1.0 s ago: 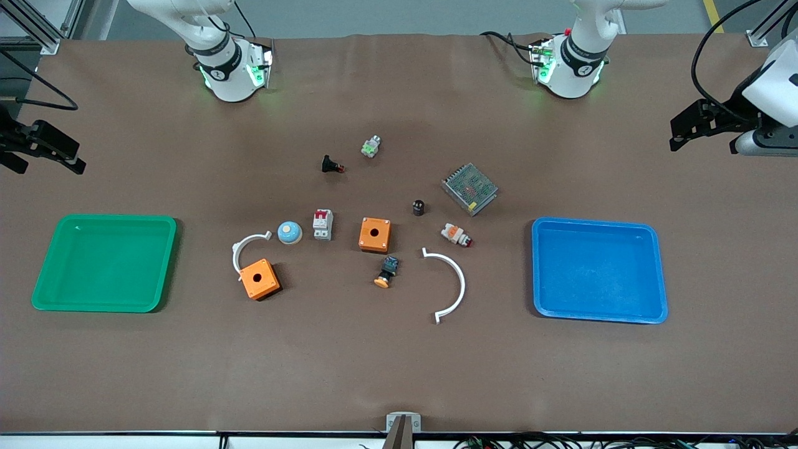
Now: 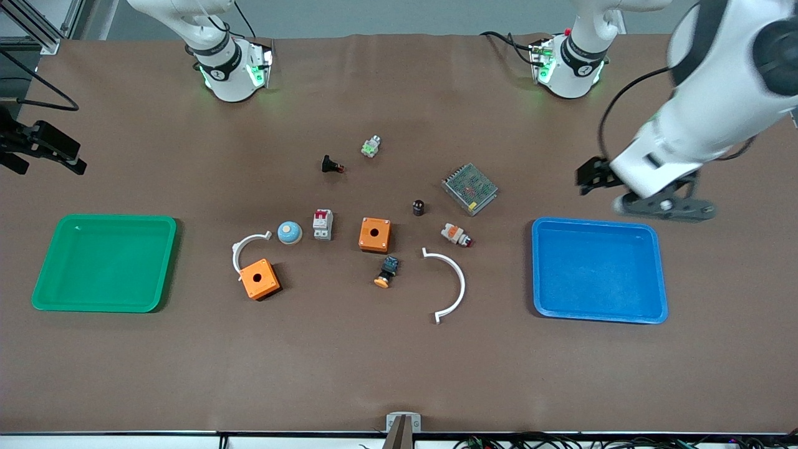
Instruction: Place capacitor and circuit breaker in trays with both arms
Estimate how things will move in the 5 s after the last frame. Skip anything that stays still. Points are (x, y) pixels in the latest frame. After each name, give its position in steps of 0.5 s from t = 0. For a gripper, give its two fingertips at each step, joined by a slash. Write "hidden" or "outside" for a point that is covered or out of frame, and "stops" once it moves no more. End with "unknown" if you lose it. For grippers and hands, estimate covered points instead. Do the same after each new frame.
white circuit breaker with red switches: (323, 224) (323, 224) (323, 224) (323, 224) (323, 224) (323, 224) (323, 224) (323, 224) (323, 224) (269, 211) (174, 214)
robot's left gripper: (585, 191)/(634, 196) (492, 219)/(534, 214) (429, 222)/(460, 207) (411, 222)/(434, 205) (408, 220)/(427, 206) (412, 214)/(426, 204) (412, 218)/(421, 211) (448, 235)/(458, 227) (516, 262)/(528, 255) (578, 268)/(589, 262) (597, 275)/(608, 271)
robot's right gripper: (29, 170)/(83, 170) (89, 189)/(139, 185) (156, 196)/(203, 186) (255, 204)/(295, 197) (297, 220)/(332, 215) (300, 226)/(333, 223) (303, 224)/(333, 223) (310, 224)/(329, 223) (311, 222)/(325, 222) (271, 208)/(286, 209) (142, 213)/(159, 214)

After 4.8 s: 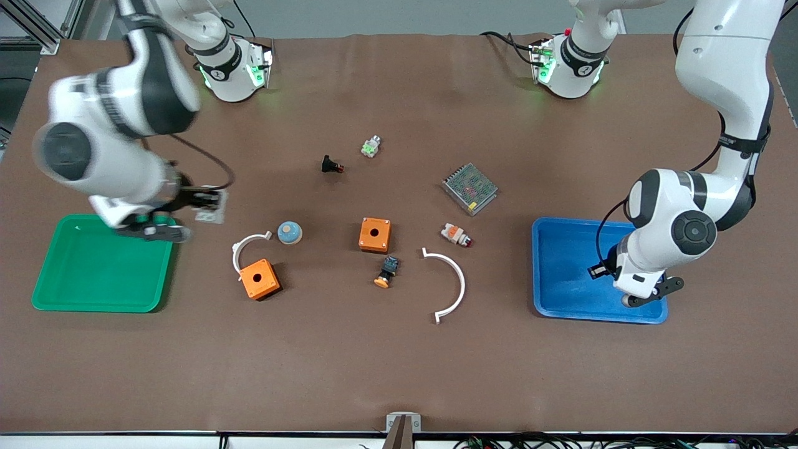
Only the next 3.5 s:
white circuit breaker with red switches: (212, 206) (116, 227) (105, 253) (107, 263) (109, 271) stops
robot's left gripper: (595, 273)/(606, 268) (600, 273)/(611, 269) (595, 275)/(614, 269) (610, 283)/(644, 272) (629, 258)/(673, 250) (661, 221)/(713, 212) (686, 173)/(744, 170) (683, 159)/(739, 156)
robot's right gripper: (198, 204)/(215, 205) (99, 226)/(115, 228) (88, 253)/(103, 254) (90, 267)/(105, 268) (92, 271)/(107, 272) (76, 268)/(109, 270) (83, 239)/(121, 241) (89, 199)/(131, 201)

